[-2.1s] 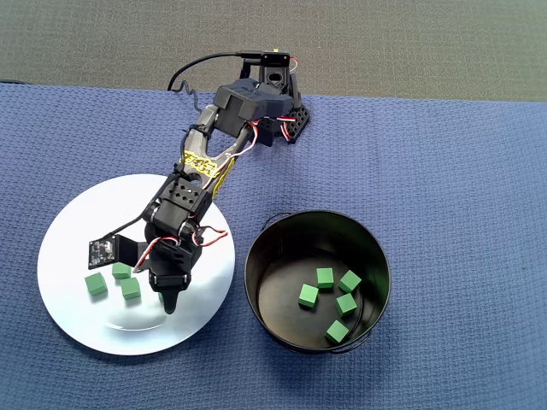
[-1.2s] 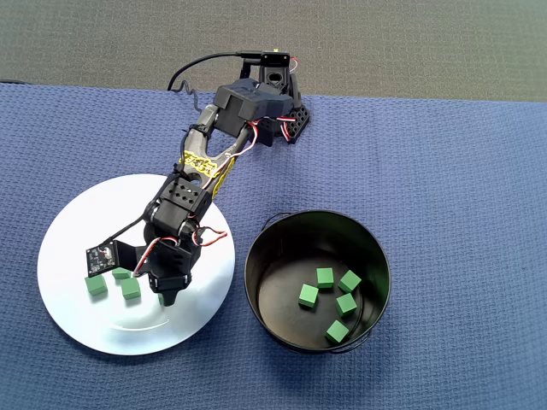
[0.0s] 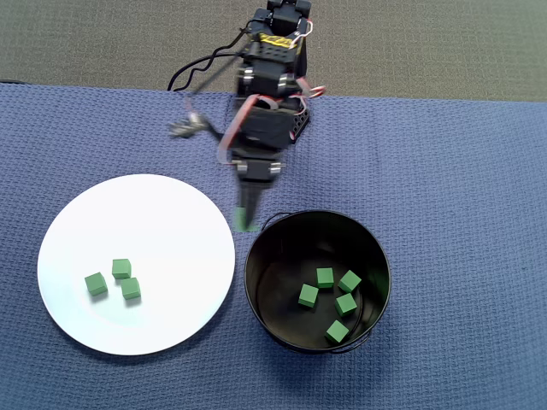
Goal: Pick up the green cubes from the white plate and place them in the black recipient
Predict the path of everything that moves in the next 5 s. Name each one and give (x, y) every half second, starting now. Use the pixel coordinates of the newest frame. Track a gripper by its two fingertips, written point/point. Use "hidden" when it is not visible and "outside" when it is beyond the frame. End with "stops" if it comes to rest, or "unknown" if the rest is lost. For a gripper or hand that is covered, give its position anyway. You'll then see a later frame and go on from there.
green cube: (245, 220) (322, 312) (313, 337) stops
gripper: (242, 221)/(243, 223) (322, 244)/(336, 260) (149, 225)/(150, 227) (96, 233)/(109, 244) (81, 245)/(102, 260) (85, 251)/(108, 267) (100, 258)/(123, 273) (103, 264)/(125, 279) (104, 267)/(125, 281) (104, 273)/(120, 284) (107, 272)/(112, 275)

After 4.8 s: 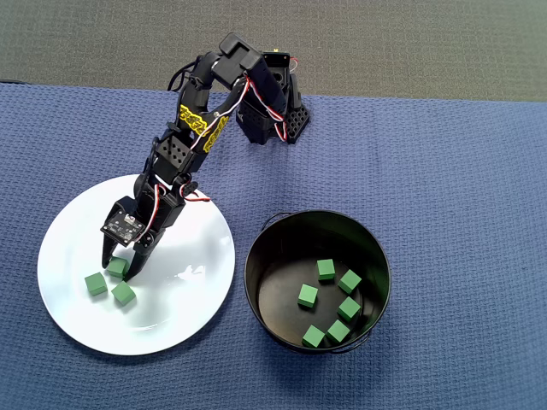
green cube: (118, 266) (118, 266) (118, 266) (119, 267) (122, 266) (172, 240) (295, 241) (340, 303) (331, 336) stops
gripper: (105, 273)/(112, 278) (109, 267)/(118, 273) (109, 269)/(118, 275) (109, 272)/(114, 276) (110, 271)/(112, 273) (147, 243)/(147, 245) (298, 245)/(299, 247) (320, 248)/(341, 265) (158, 267)/(179, 285) (130, 277)/(146, 295) (123, 281)/(143, 297)

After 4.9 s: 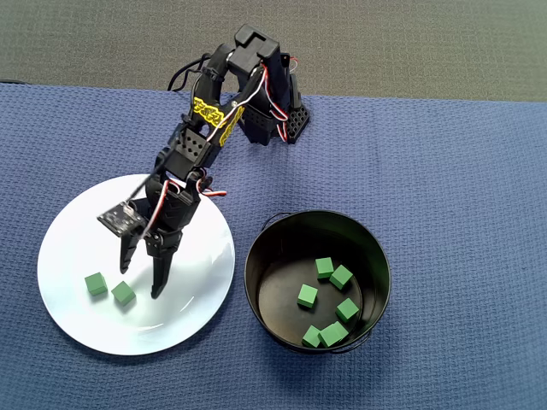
green cube: (123, 293) (123, 293) (122, 293) (120, 291) (118, 290) (112, 285) (123, 264) (156, 240) (224, 214) (330, 290) (316, 316)
gripper: (123, 280)/(142, 296) (121, 282)/(140, 298) (120, 282)/(137, 297) (111, 285)/(125, 298) (107, 288)/(116, 298) (107, 288)/(110, 291) (110, 283)/(112, 285) (153, 237)/(153, 239) (227, 216)/(226, 218) (332, 239)/(338, 255) (185, 245)/(196, 260)

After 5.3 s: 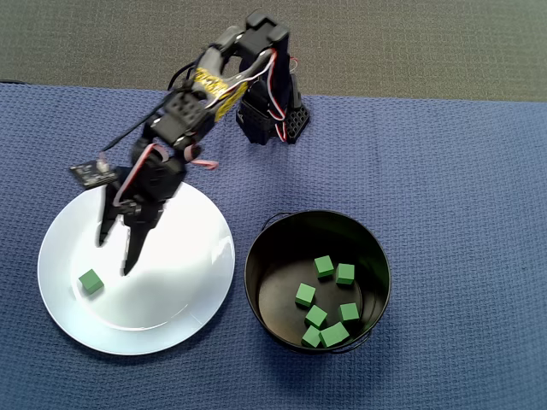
green cube: (91, 281) (91, 281) (91, 281) (90, 280) (88, 279) (91, 264) (172, 206) (290, 231) (286, 256) (282, 281) (279, 296)
gripper: (98, 252)/(114, 271) (75, 259)/(90, 279) (82, 266)/(96, 285) (88, 277)/(99, 292) (83, 281)/(91, 291) (89, 267)/(91, 270) (181, 210)/(179, 212) (298, 232)/(297, 234) (301, 230)/(301, 239) (242, 198)/(242, 198) (245, 190)/(245, 190)

